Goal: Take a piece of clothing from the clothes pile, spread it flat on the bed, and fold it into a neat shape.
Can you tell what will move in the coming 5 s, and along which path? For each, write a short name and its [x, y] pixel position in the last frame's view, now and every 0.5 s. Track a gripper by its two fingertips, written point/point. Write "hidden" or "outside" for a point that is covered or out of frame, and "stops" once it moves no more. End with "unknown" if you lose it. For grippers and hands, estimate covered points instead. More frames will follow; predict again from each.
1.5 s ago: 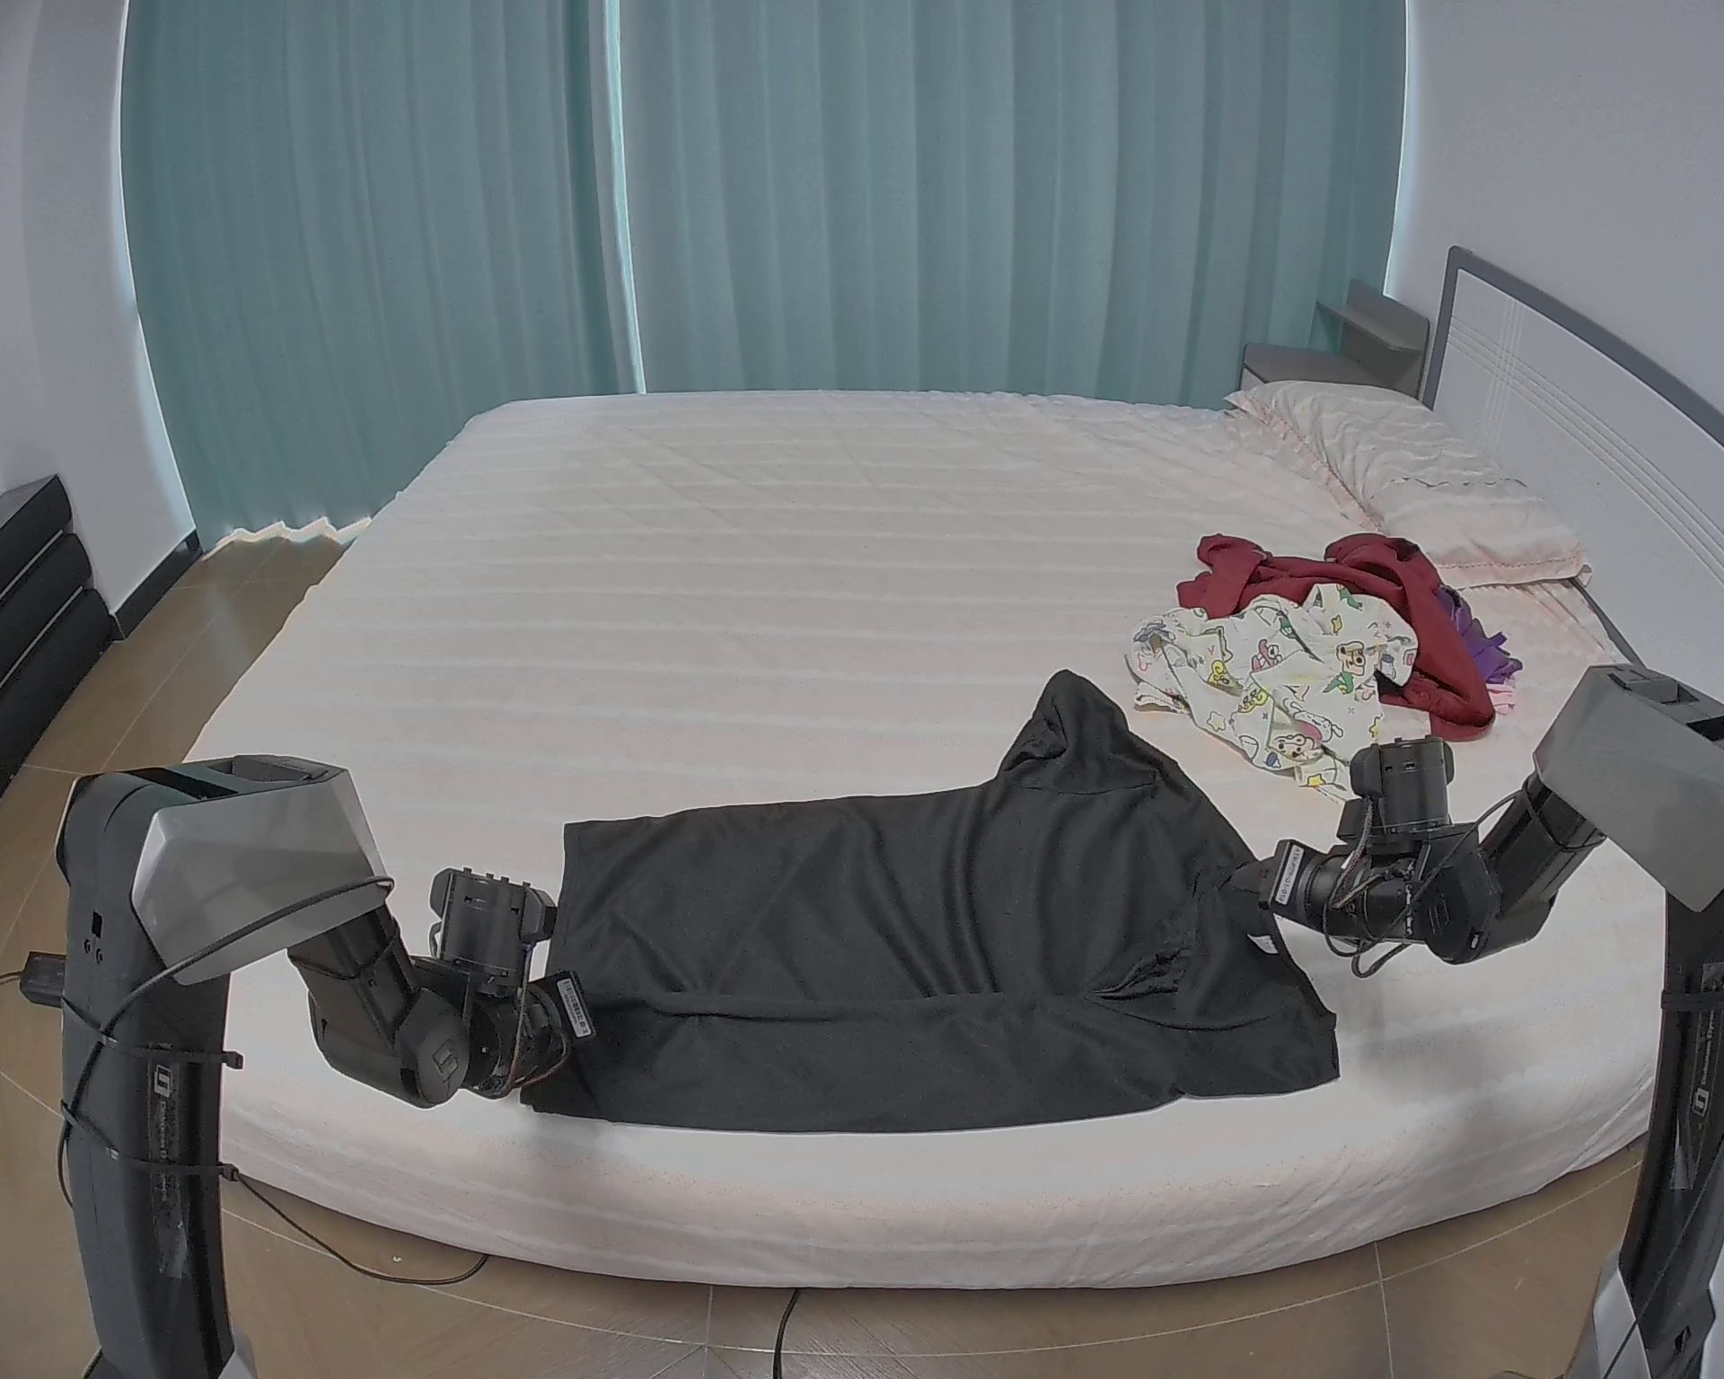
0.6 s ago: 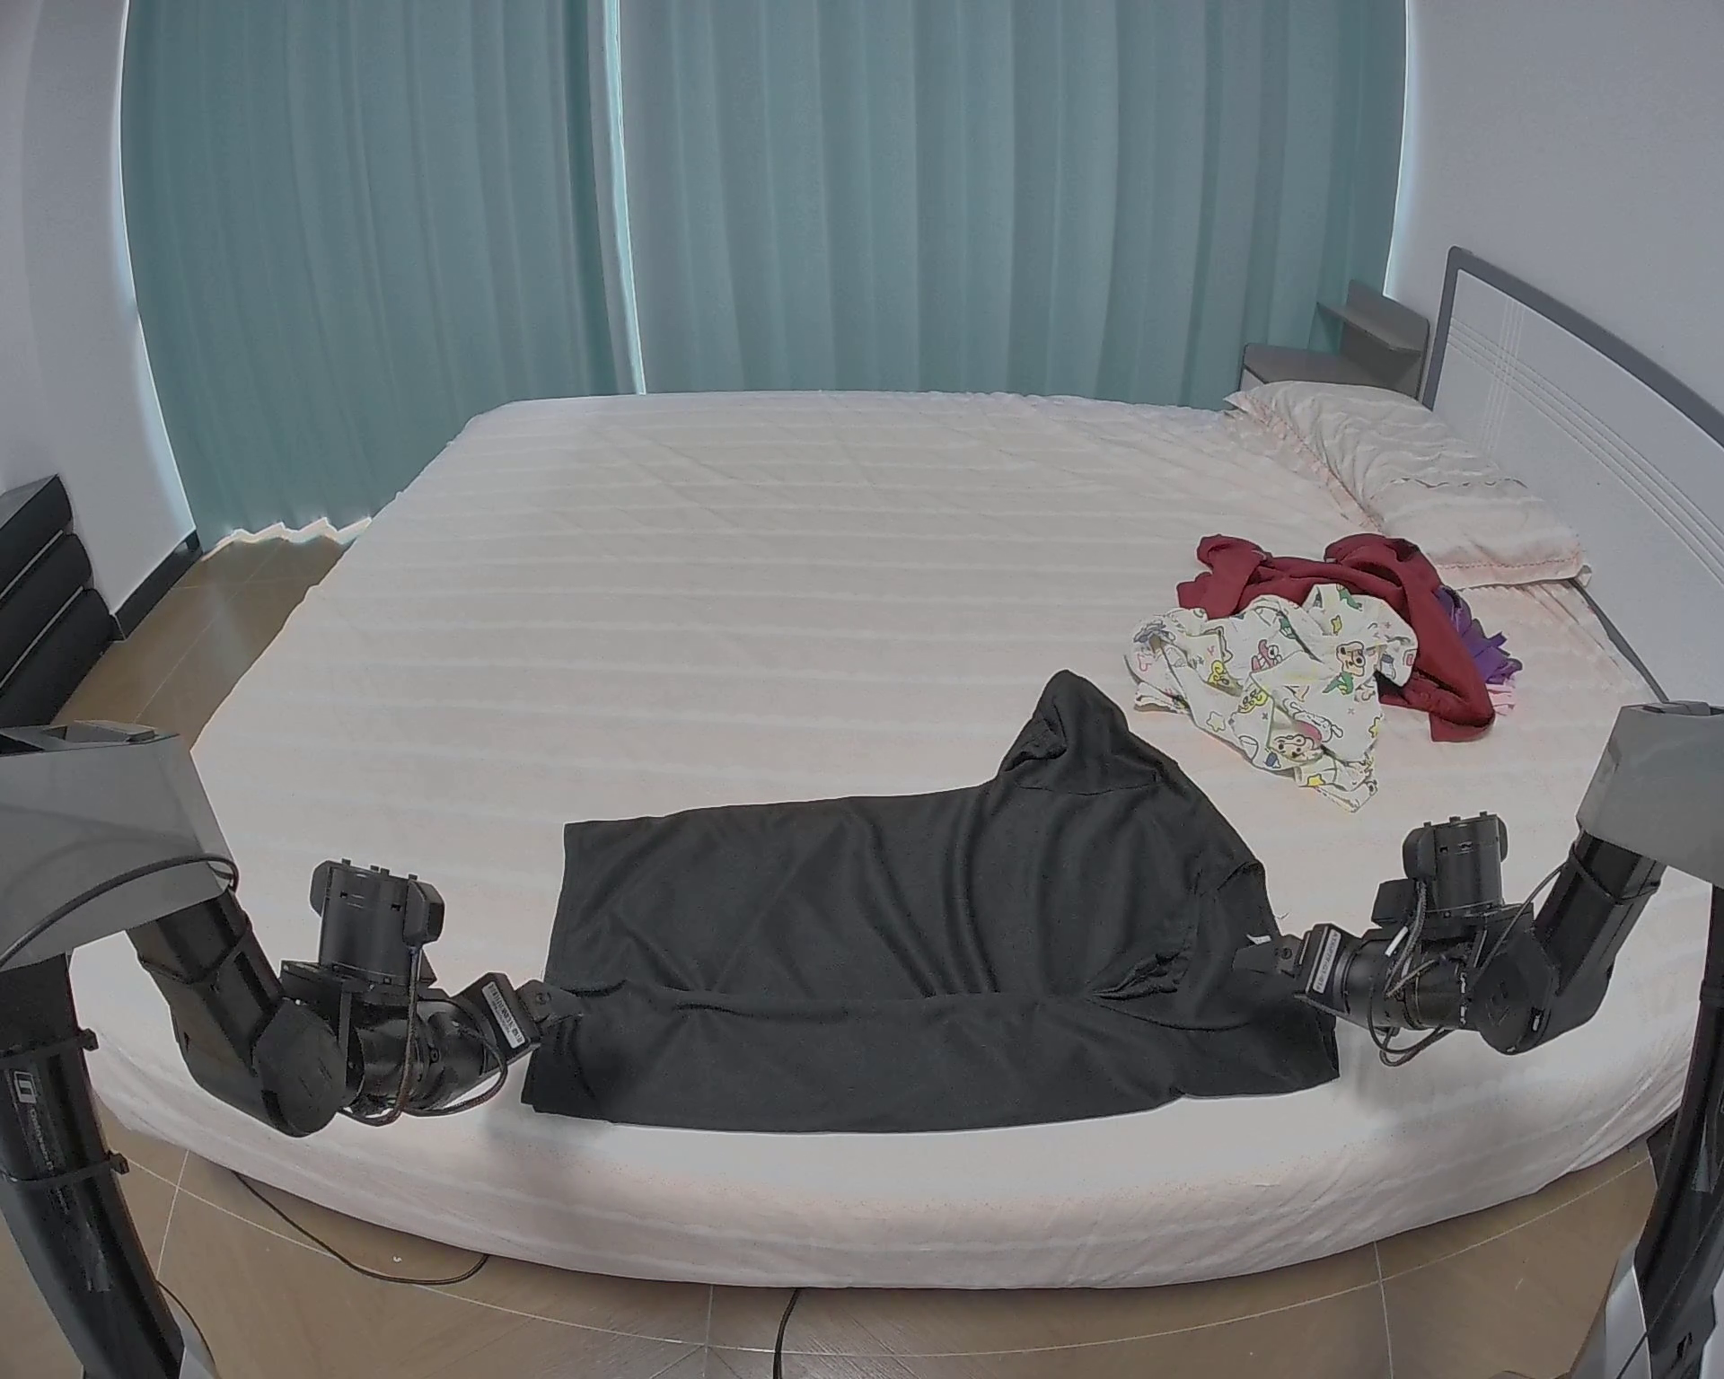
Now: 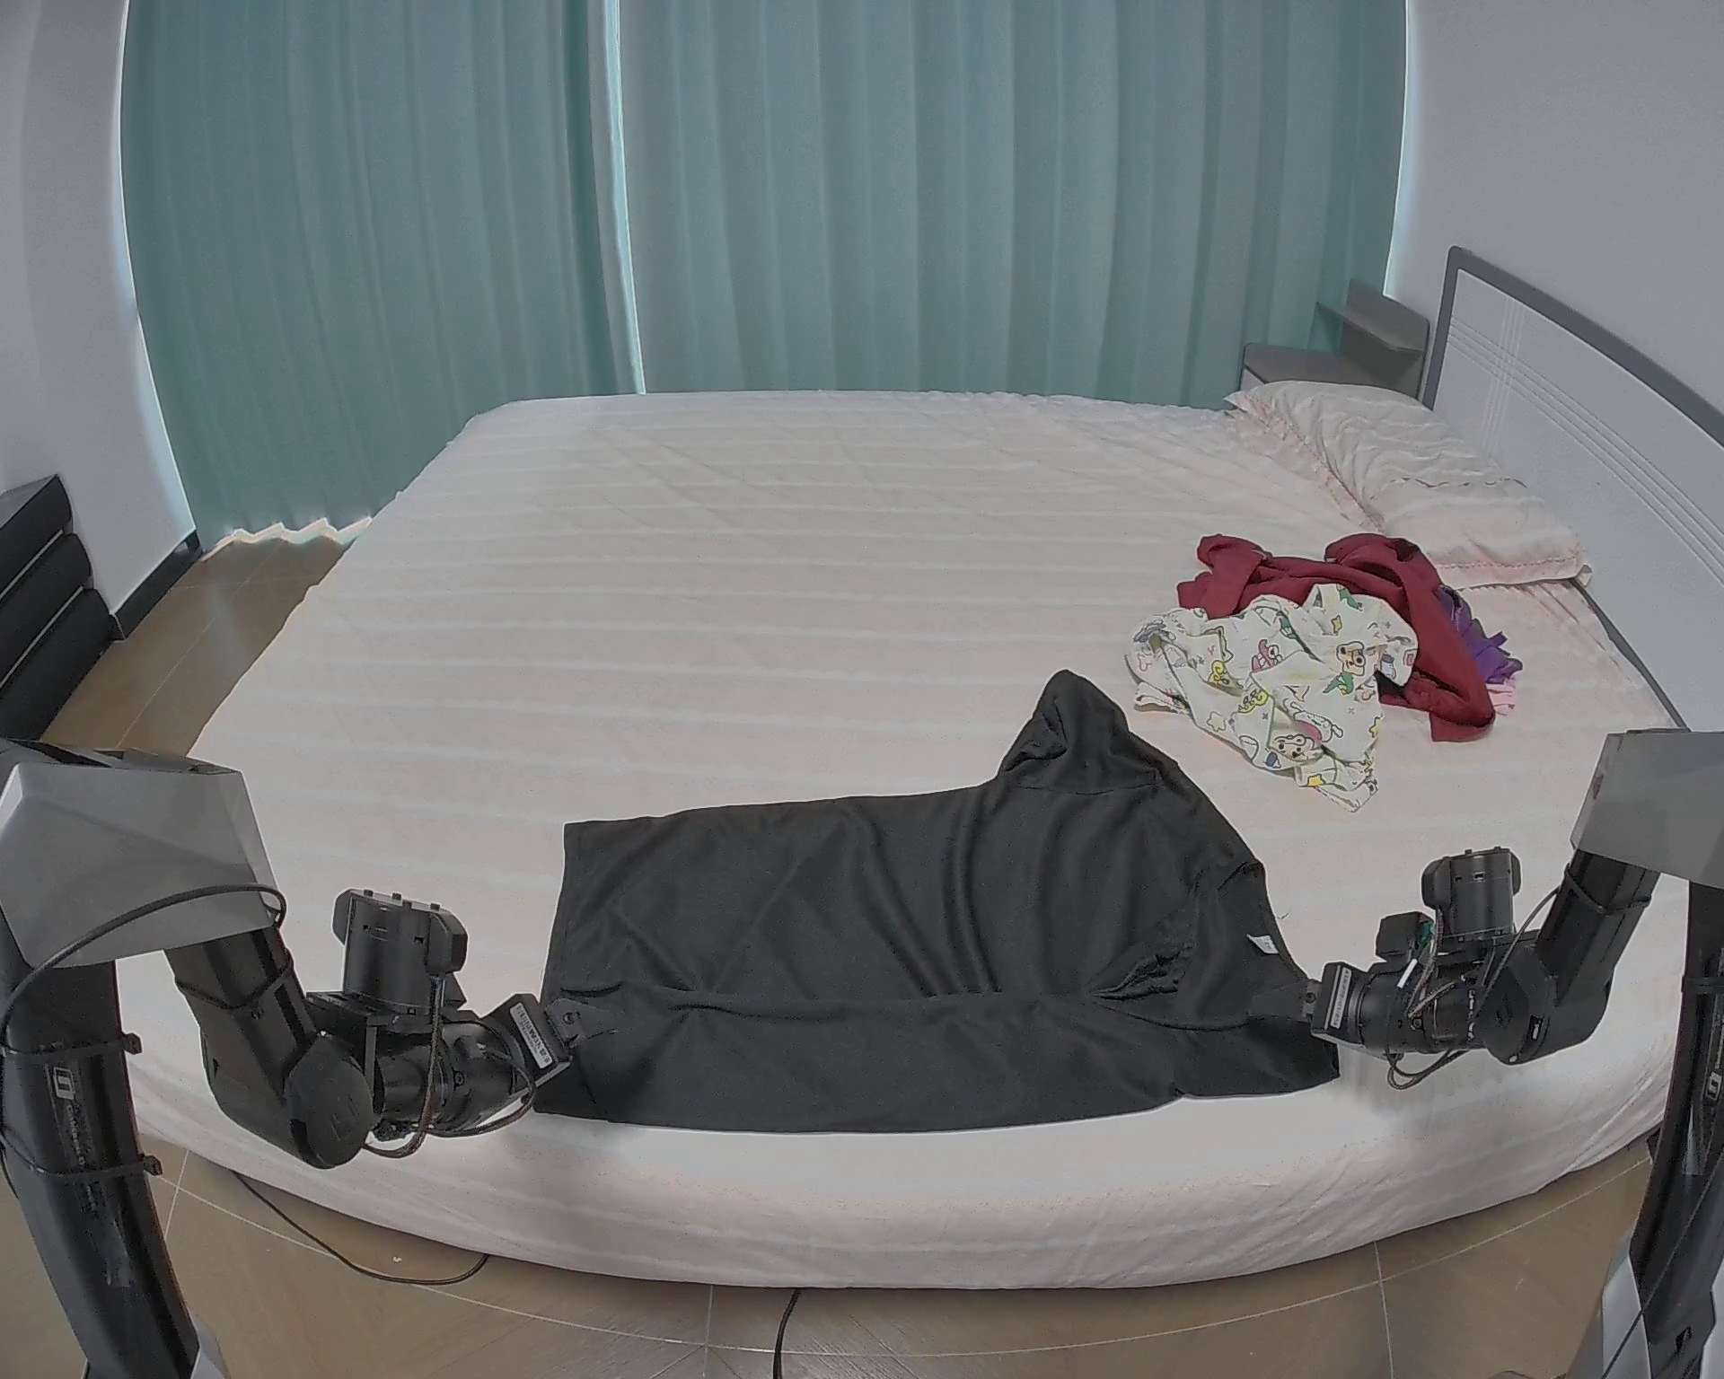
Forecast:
robot's left gripper: [519, 1083]/[609, 1023] [521, 1076]/[606, 1011] [512, 1033]/[587, 961] [520, 1019]/[593, 949] [533, 975]/[618, 923] [552, 978]/[638, 931] [574, 968]/[579, 965] [549, 970]/[554, 967] [544, 977]/[549, 974] [523, 993]/[578, 963] [519, 1004]/[594, 937]
robot's right gripper: [1255, 1003]/[1312, 1024] [1310, 1023]/[1314, 1024] [1306, 1033]/[1310, 1034] [1303, 1033]/[1307, 1035] [1300, 1036]/[1303, 1038] [1298, 1040]/[1302, 1042] [1298, 1041]/[1301, 1042] [1309, 1022]/[1313, 1023] [1310, 1031]/[1314, 1033] [1282, 1005]/[1353, 1033] [1274, 874]/[1328, 941]

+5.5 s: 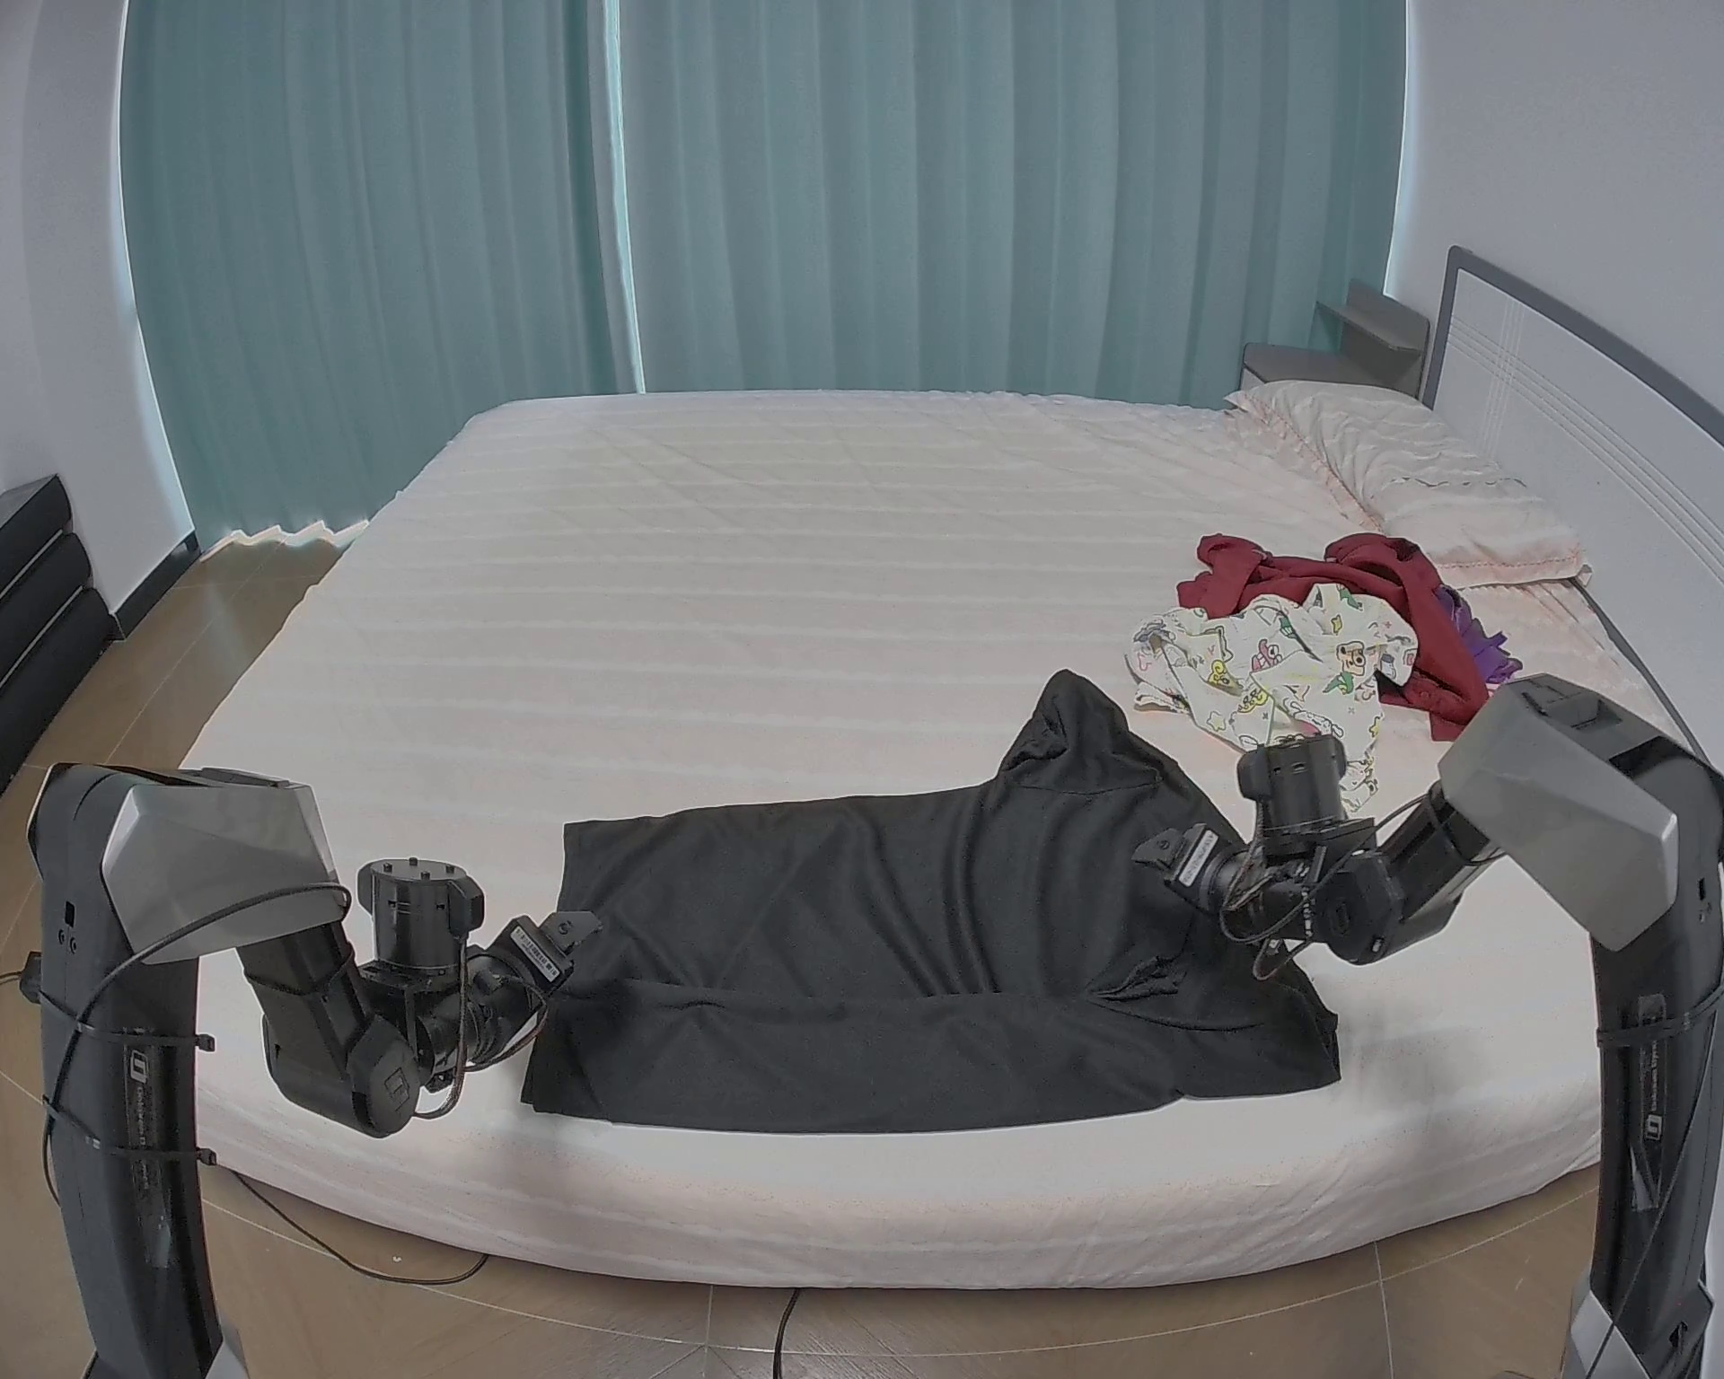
robot's right gripper: [1144, 854]/[1225, 914] [1118, 872]/[1202, 927] [1173, 923]/[1178, 925] [1191, 889]/[1196, 891] [1221, 913]/[1226, 915] [1225, 985]/[1235, 989] [1200, 1027]/[1304, 1067] [1207, 1011]/[1300, 1055] [1230, 1030]/[1256, 1043] [1274, 1039]/[1279, 1042] [1234, 976]/[1319, 1025]

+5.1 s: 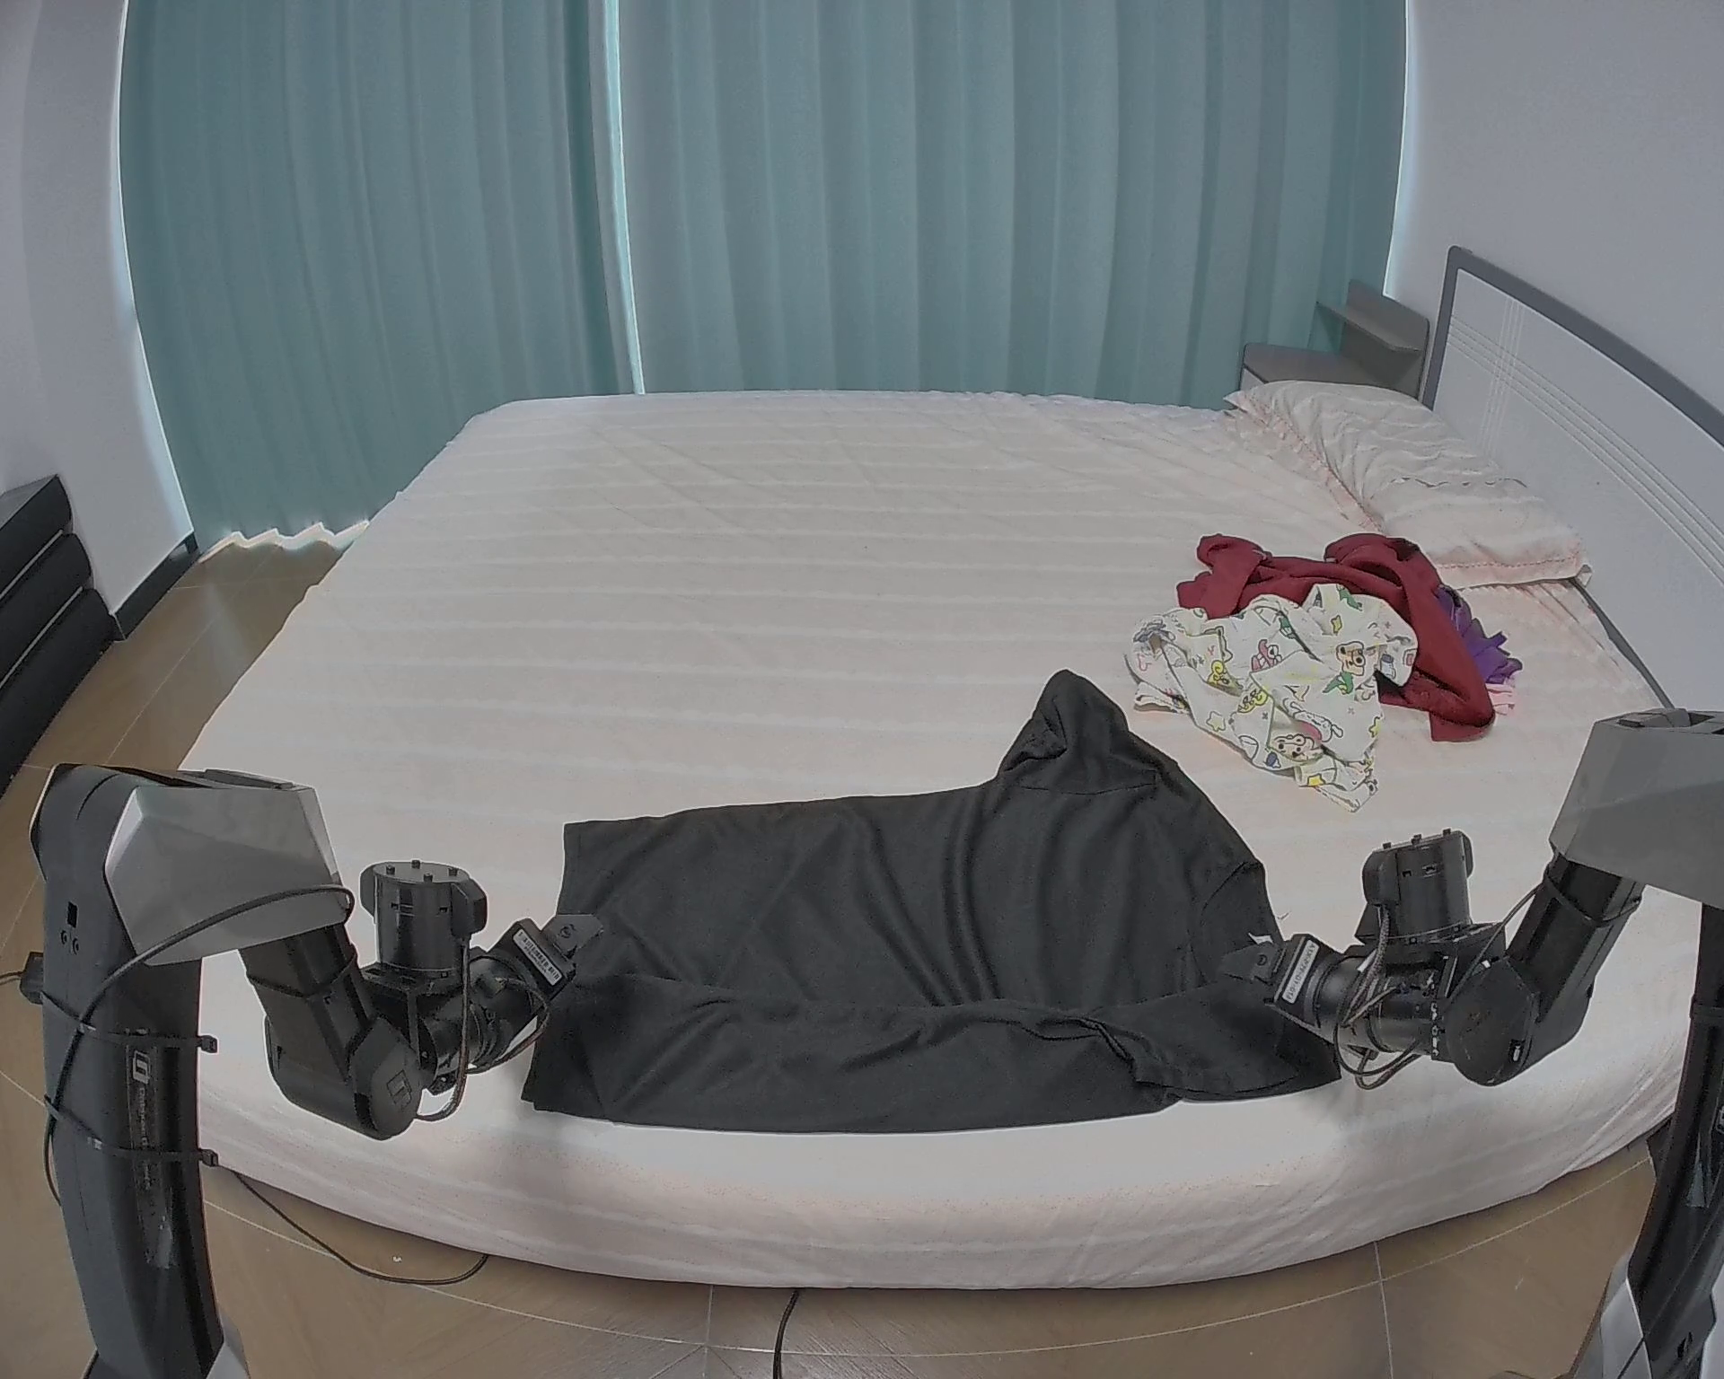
robot's left gripper: [524, 1000]/[594, 927] [524, 999]/[594, 926] [524, 999]/[594, 926] [524, 997]/[593, 924] [523, 998]/[593, 924] [509, 1034]/[597, 983] [511, 1077]/[611, 1048] [541, 1090]/[547, 1089] [523, 1108]/[542, 1105] [480, 1059]/[577, 1023] [524, 973]/[614, 923]
robot's right gripper: [1225, 965]/[1311, 1015] [1041, 980]/[1134, 1035] [968, 1000]/[1071, 1047] [947, 962]/[1048, 1004] [956, 947]/[1059, 985] [971, 937]/[1077, 975] [1113, 918]/[1205, 967] [1251, 935]/[1326, 988] [1252, 970]/[1327, 1020] [1250, 976]/[1326, 1026] [1246, 985]/[1324, 1030]

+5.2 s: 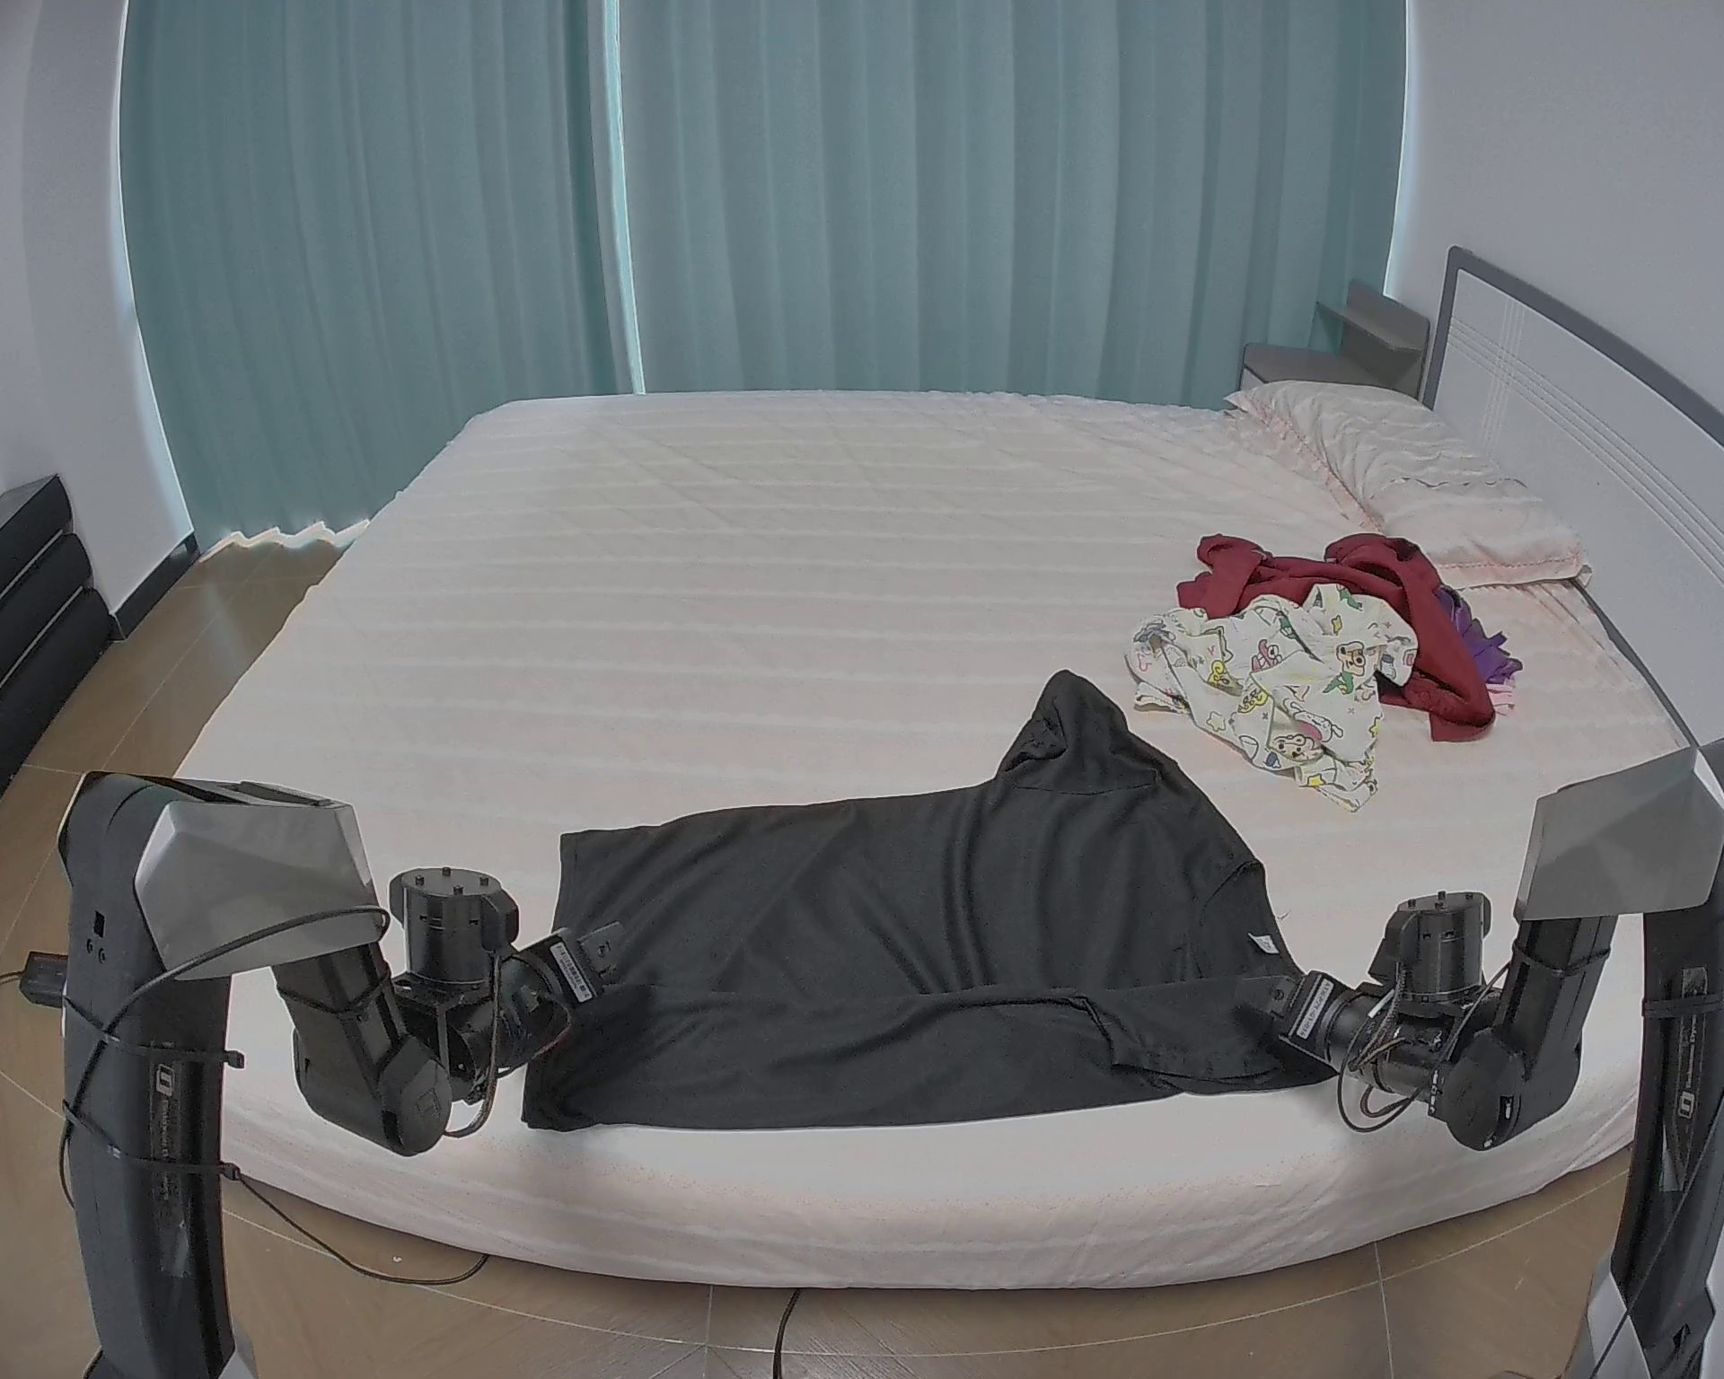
black T-shirt: [948, 948] [948, 948] [948, 948] [948, 948] [947, 947] [945, 945] [945, 945] [945, 945] [945, 953] [947, 1001] [948, 1071]
robot's left gripper: [523, 976]/[617, 932] [574, 980]/[584, 975] [572, 982]/[577, 980] [569, 981]/[574, 978] [552, 975]/[558, 972] [537, 978]/[542, 975] [534, 990]/[538, 987] [495, 1016]/[582, 966] [468, 970]/[548, 907] stops
robot's right gripper: [1245, 986]/[1323, 1030] [1248, 964]/[1327, 1006] [1219, 971]/[1300, 992] [1240, 977]/[1270, 985] [1275, 943]/[1280, 944] [1271, 927]/[1275, 928] [1257, 925]/[1261, 926] [1226, 899]/[1300, 929] [1271, 880]/[1332, 936] stops

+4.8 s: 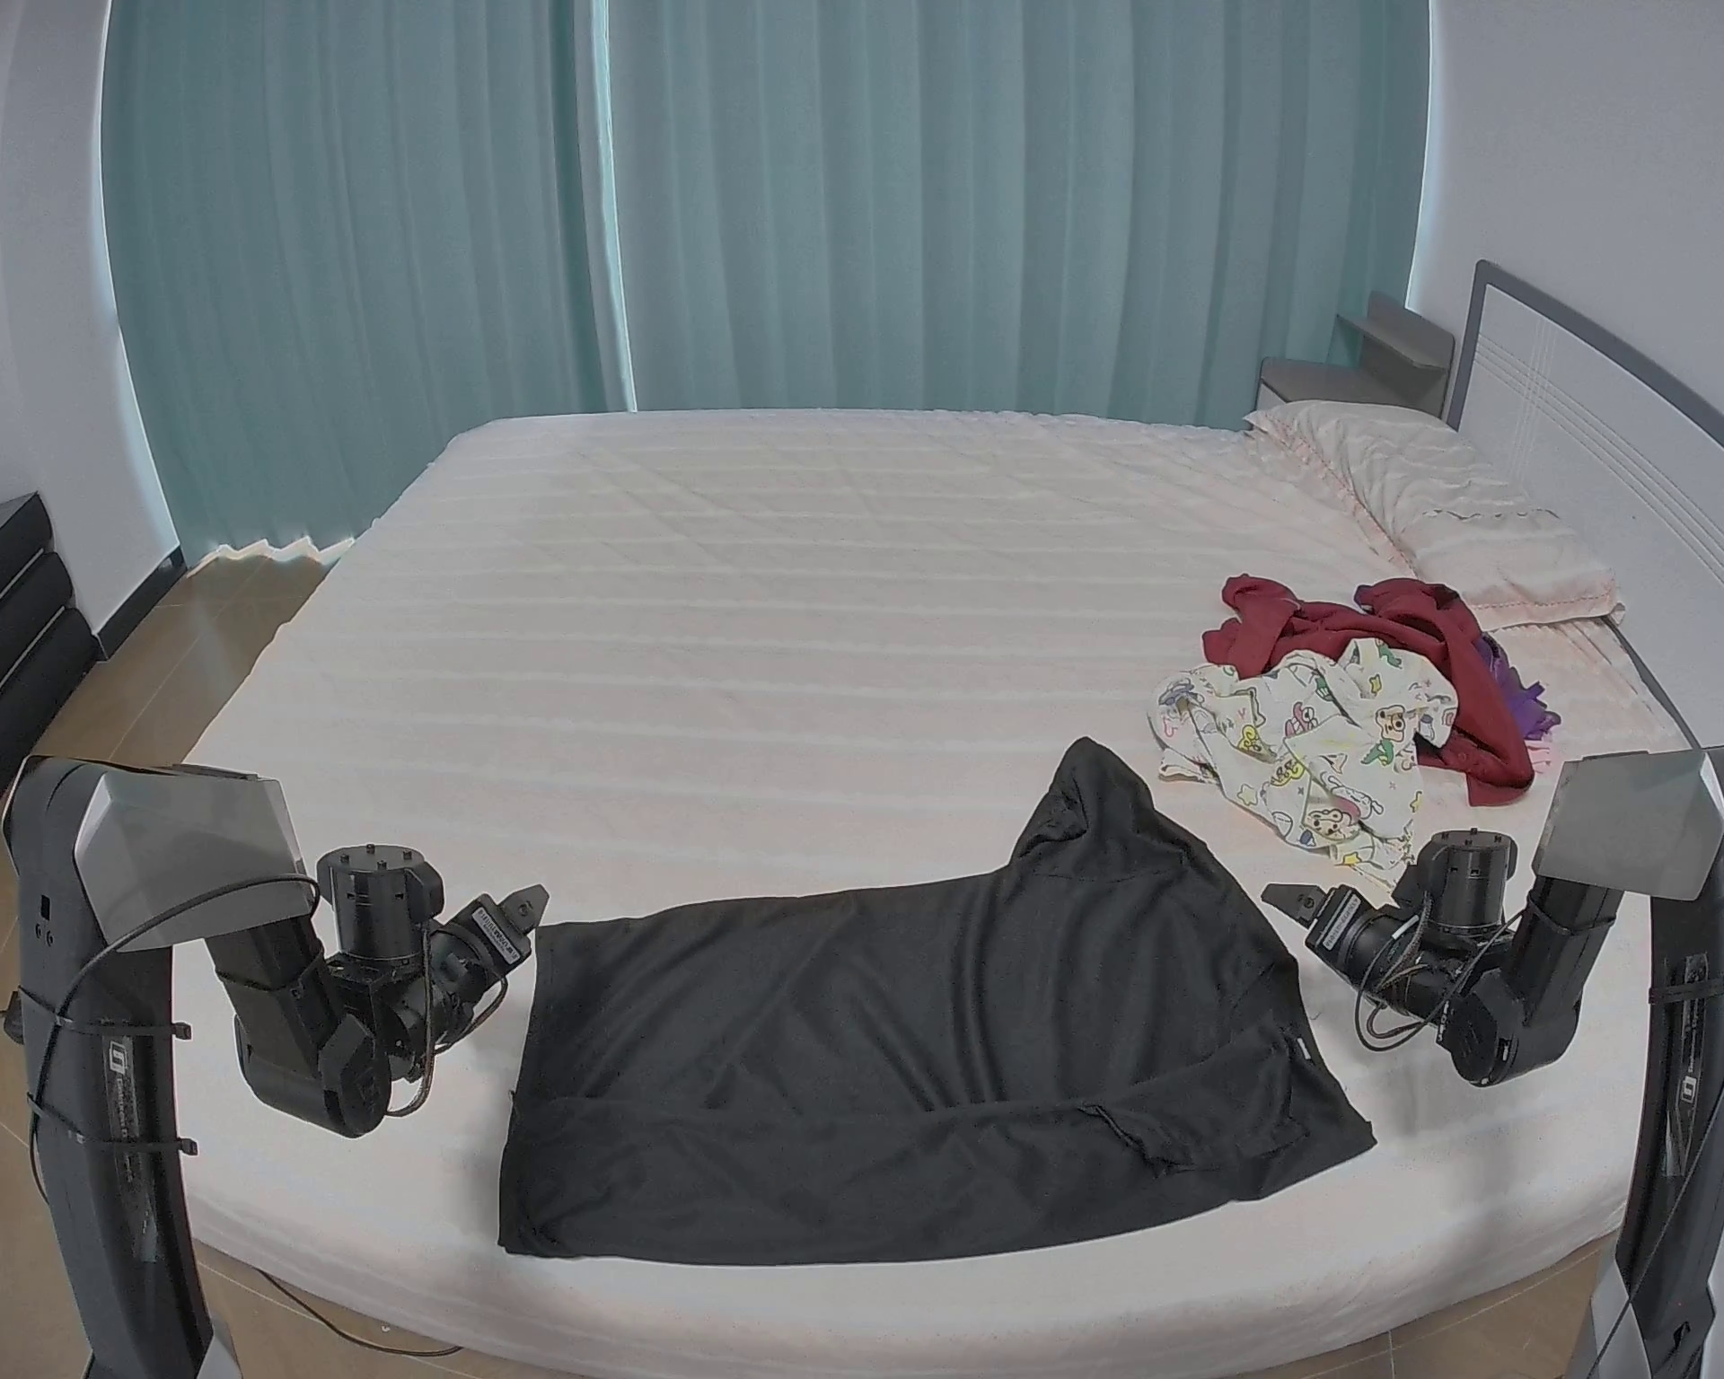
black T-shirt: [948, 1056] [948, 1094] [948, 1102] [948, 1102] [945, 1099] [943, 1099] [943, 1099] [943, 1099] [942, 1096] [938, 1085] [939, 1082]
robot's left gripper: [459, 959]/[537, 895] [486, 979]/[566, 919] [513, 1001]/[597, 948] [545, 969]/[550, 966] [522, 944]/[527, 941] [518, 946]/[523, 943] [519, 946]/[523, 942] [515, 944]/[519, 940] [511, 940]/[515, 937] [486, 927]/[490, 924] [485, 928]/[490, 924]
robot's right gripper: [1269, 891]/[1330, 947] [1265, 893]/[1327, 949] [1262, 895]/[1325, 950] [1232, 884]/[1300, 934] [1166, 857]/[1248, 883] [1137, 841]/[1214, 848] [1175, 837]/[1179, 838] [1139, 821]/[1221, 837] [1164, 851]/[1169, 852] [1203, 817]/[1207, 819] [1226, 816]/[1230, 818]

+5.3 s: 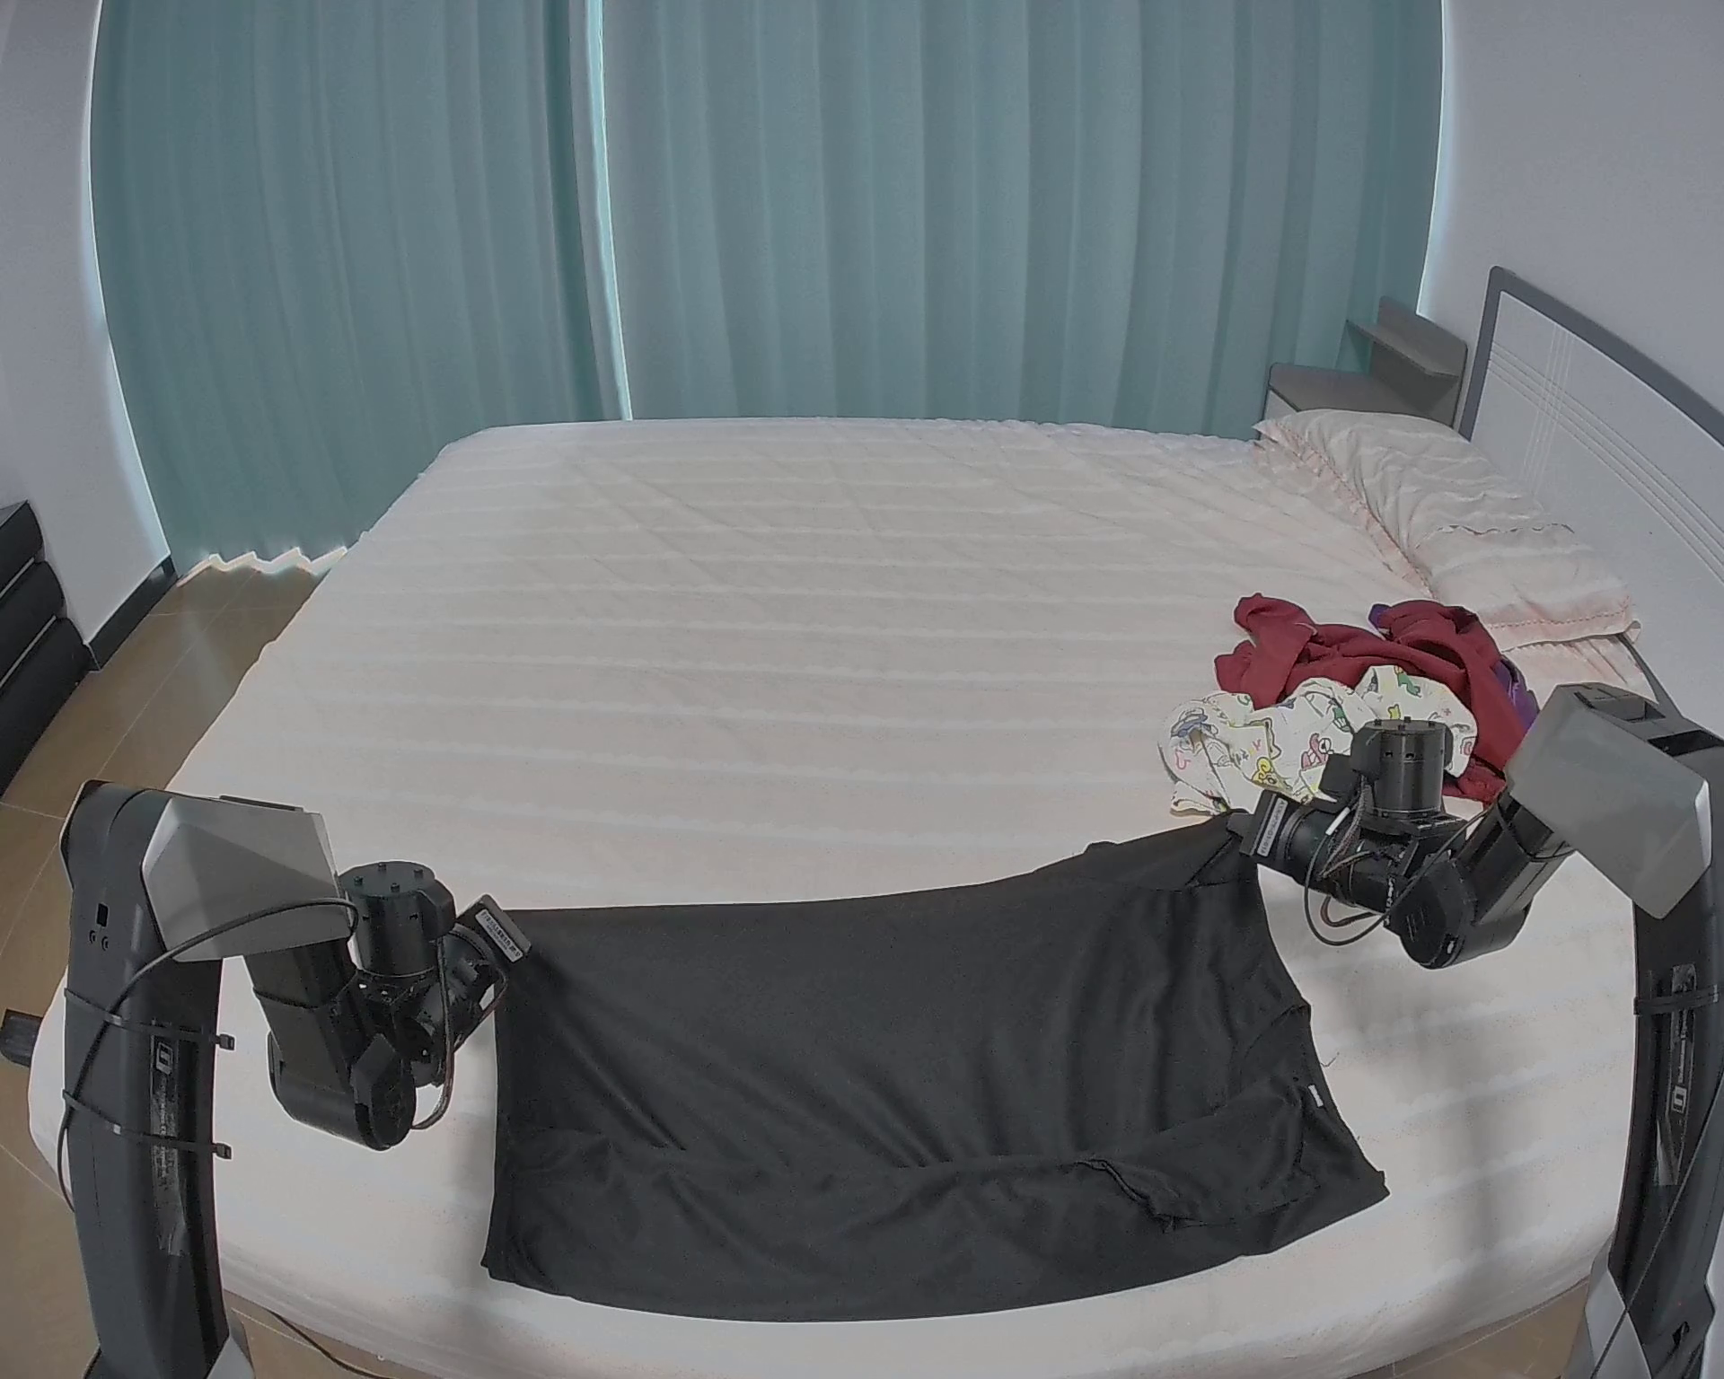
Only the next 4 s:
black T-shirt: [940, 1080] [940, 1085] [940, 1090] [946, 1112] [948, 1134] [945, 1145] stops
robot's left gripper: [482, 918]/[487, 915] [499, 921]/[503, 918] [489, 929]/[494, 926] [495, 971]/[500, 970] [497, 1033]/[503, 1033] [497, 1105]/[503, 1105] [496, 1138]/[503, 1140] [440, 1137]/[549, 1165] [461, 1092]/[562, 1088]
robot's right gripper: [1240, 819]/[1245, 821] [1265, 829]/[1269, 830] [1270, 852]/[1274, 854] [1281, 901]/[1285, 903] [1292, 986]/[1296, 987] [1288, 1056]/[1292, 1056] [1289, 1091]/[1293, 1091] [1272, 1060]/[1352, 1064] [1251, 1009]/[1321, 1030]

